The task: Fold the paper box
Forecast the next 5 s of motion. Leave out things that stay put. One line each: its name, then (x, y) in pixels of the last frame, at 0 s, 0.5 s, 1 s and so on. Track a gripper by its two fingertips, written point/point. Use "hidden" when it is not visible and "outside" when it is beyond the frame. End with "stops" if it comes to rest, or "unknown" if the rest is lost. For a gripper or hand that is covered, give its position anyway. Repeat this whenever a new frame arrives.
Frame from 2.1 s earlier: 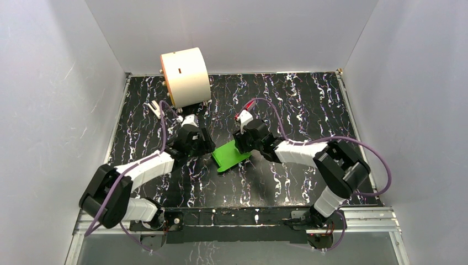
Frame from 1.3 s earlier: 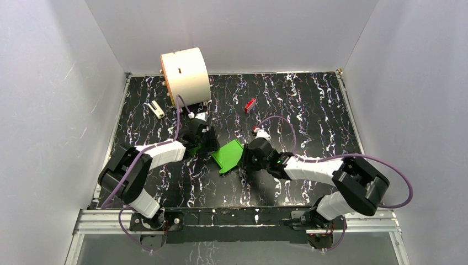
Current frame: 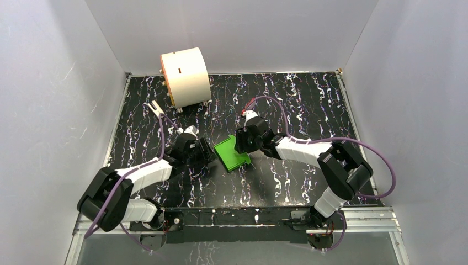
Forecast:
robot's left gripper: (208, 161)/(217, 157) (216, 159)/(221, 156) (219, 157)/(223, 155) (219, 157)/(223, 155) (219, 157)/(223, 155) (220, 156)/(224, 153) (220, 156)/(224, 154) (220, 153)/(227, 151) (211, 141)/(223, 140) (197, 154)/(211, 149) (208, 164)/(219, 159)
robot's right gripper: (235, 147)/(244, 145) (232, 149)/(238, 147) (233, 146)/(242, 144) (232, 149)/(240, 147) (231, 150)/(236, 149) (230, 147)/(234, 147) (233, 150)/(238, 149) (234, 150)/(237, 150) (236, 157)/(248, 153) (233, 144)/(245, 136) (228, 146)/(238, 139)

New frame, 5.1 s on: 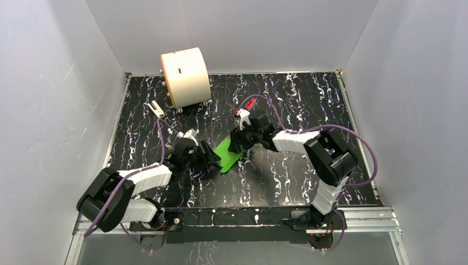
robot's left gripper: (211, 163)/(220, 158) (214, 155)/(223, 152) (200, 151)/(213, 147) (184, 155)/(200, 150) (178, 155)/(195, 149) (177, 154)/(193, 148) (179, 152)/(195, 145) (182, 152)/(198, 146) (188, 152)/(203, 147) (197, 148)/(213, 145) (200, 142)/(216, 146)
robot's right gripper: (229, 149)/(238, 143) (235, 161)/(244, 157) (236, 163)/(248, 151) (231, 174)/(236, 157) (226, 168)/(229, 153) (227, 163)/(227, 160) (229, 158)/(229, 157) (230, 148)/(230, 148) (231, 148)/(231, 148) (232, 149)/(233, 143) (244, 143)/(249, 136)

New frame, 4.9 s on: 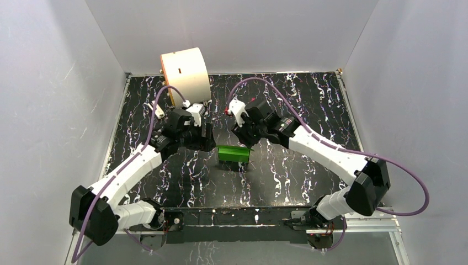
robot's left gripper: (199, 142)/(215, 145) (205, 146)/(218, 151) (208, 143)/(219, 149) (211, 144)/(220, 149) (212, 143)/(219, 147) (213, 134)/(220, 142) (218, 133)/(221, 141) (217, 138)/(218, 143) (218, 137)/(219, 143) (220, 139)/(221, 144) (220, 141)/(220, 142)
robot's right gripper: (240, 141)/(246, 134) (251, 149)/(255, 146) (250, 149)/(252, 147) (250, 150)/(251, 149) stops

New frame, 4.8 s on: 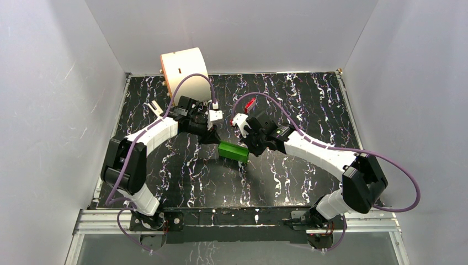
robot's left gripper: (220, 141)/(220, 143) (219, 140)/(219, 142) (217, 138)/(218, 141) (218, 139)/(218, 141) (219, 141)/(219, 142) (218, 138)/(219, 139) (213, 139)/(214, 139) (211, 143)/(212, 143) stops
robot's right gripper: (250, 151)/(250, 151) (250, 150)/(250, 150) (250, 151)/(250, 151) (250, 151)/(250, 151) (250, 151)/(250, 151) (248, 150)/(248, 150) (245, 147)/(245, 147) (242, 147)/(242, 147) stops

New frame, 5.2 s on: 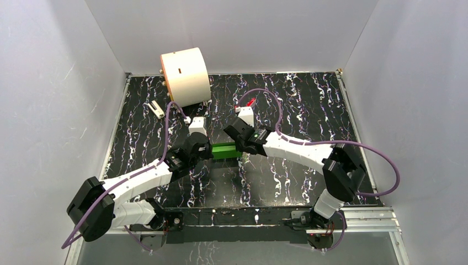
robot's right gripper: (242, 144)/(242, 144) (242, 144)/(242, 144) (242, 144)/(242, 144) (241, 144)/(241, 144) (241, 144)/(241, 144) (240, 144)/(240, 144) (240, 145)/(240, 145) (234, 149)/(243, 148) (241, 143)/(250, 145) stops

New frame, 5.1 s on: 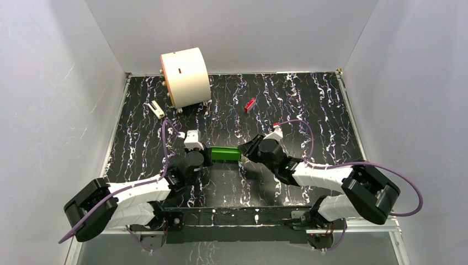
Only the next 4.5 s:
robot's left gripper: (210, 148)/(211, 148) (210, 149)/(212, 149) (204, 157)/(216, 156) (196, 152)/(208, 145) (204, 154)/(209, 147) (207, 154)/(209, 152) (206, 149)/(208, 148) (203, 150)/(204, 149) (202, 154)/(203, 153) (201, 155)/(203, 154)

